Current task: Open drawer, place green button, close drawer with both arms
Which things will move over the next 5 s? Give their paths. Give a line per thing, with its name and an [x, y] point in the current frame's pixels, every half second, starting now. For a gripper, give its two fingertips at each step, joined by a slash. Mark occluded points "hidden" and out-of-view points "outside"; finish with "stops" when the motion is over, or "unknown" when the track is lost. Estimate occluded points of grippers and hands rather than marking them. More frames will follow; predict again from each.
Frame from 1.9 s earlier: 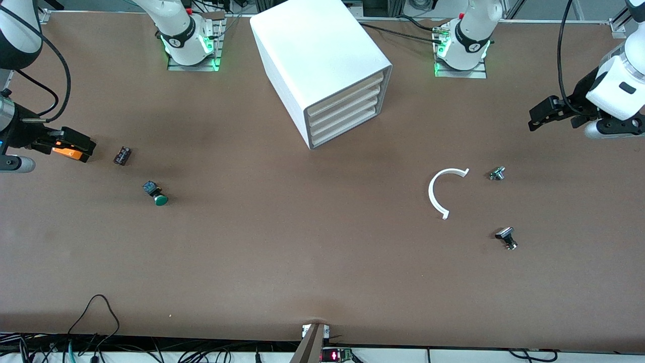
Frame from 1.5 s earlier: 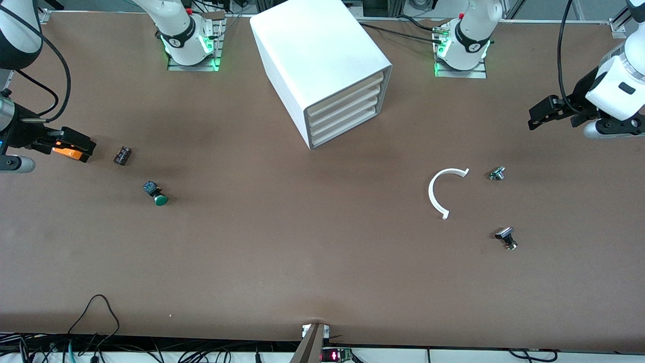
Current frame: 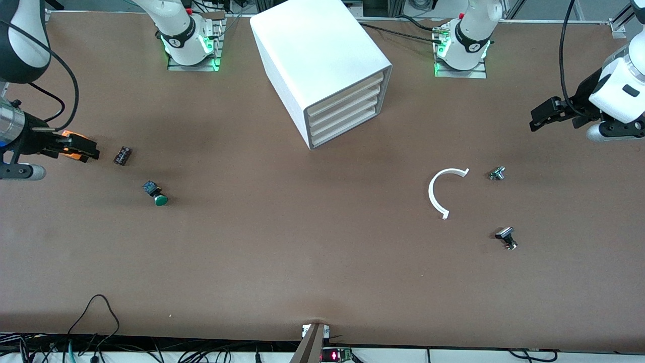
green push button: [155, 194] [155, 194] [155, 194] [155, 194] [155, 194] [155, 194] [155, 194] [155, 194] [155, 194] [157, 196] [170, 202]
robot's left gripper: [532, 128]/[572, 125] [532, 127]/[572, 125] [531, 126]/[571, 123] [520, 132]/[559, 130] [509, 144]/[545, 143] [446, 156]/[474, 159] [383, 150]/[402, 151] [355, 136]/[368, 140] [336, 121]/[349, 125] [336, 114]/[345, 116] [340, 116]/[343, 117]
robot's right gripper: [59, 155]/[96, 156] [68, 160]/[104, 160] [78, 180]/[113, 173] [97, 190]/[129, 183] [117, 199]/[146, 188] [131, 197]/[154, 182] [134, 196]/[154, 177] [136, 194]/[155, 176] [140, 194]/[159, 177] [147, 190]/[155, 182] [145, 202]/[154, 193]

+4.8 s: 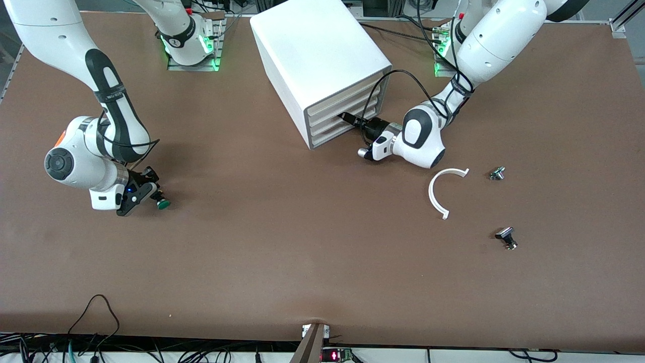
green push button: [158, 199] [185, 205] [212, 212] [259, 194] [316, 163] [339, 144] [357, 128] [361, 134] [362, 140] [360, 146] [359, 147]
white drawer: [332, 99] [344, 114] [356, 130] [360, 136] stops
robot's left gripper: [337, 113]/[345, 116] [353, 133]/[355, 134] [370, 154]/[372, 154] [382, 165]/[389, 168] [438, 175]/[457, 188] [508, 155]/[535, 171] [565, 128]/[603, 141] [549, 118]/[593, 125] [544, 120]/[588, 122] [545, 125]/[588, 126] [544, 128]/[587, 130]
robot's right gripper: [147, 194]/[156, 186] [145, 211]/[154, 202] [182, 221]/[191, 209] [250, 201]/[255, 188] [300, 173]/[301, 159] [325, 156]/[323, 143] [344, 140]/[339, 129] [351, 148]/[346, 138] [353, 152]/[348, 143] [354, 158]/[346, 137] [354, 157]/[353, 131]

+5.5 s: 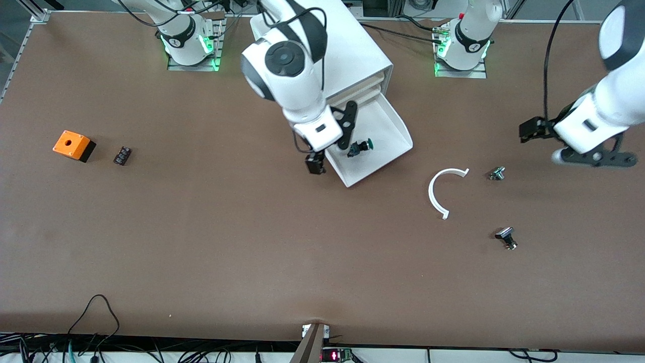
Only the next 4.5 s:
green push button: [359, 147] [359, 147] [359, 147] [359, 147] [357, 146] [347, 135] [337, 119] hidden hidden hidden
white drawer: [361, 138] [361, 138] [361, 138] [361, 138] [359, 136] [348, 124] [337, 107] [334, 103] stops
robot's left gripper: [524, 139]/[564, 142] [501, 154]/[535, 156] [439, 179]/[468, 173] [398, 183]/[422, 173] [382, 178]/[404, 167] [363, 161]/[385, 150] [346, 137]/[368, 127] [344, 131]/[366, 121] [394, 161]/[419, 151] [470, 150]/[499, 146]
robot's right gripper: [322, 171]/[330, 142] [249, 209]/[268, 182] [213, 209]/[240, 190] [159, 205]/[189, 193] [111, 205]/[145, 197] [61, 178]/[98, 175] [52, 156]/[91, 155] [44, 134]/[84, 133] stops

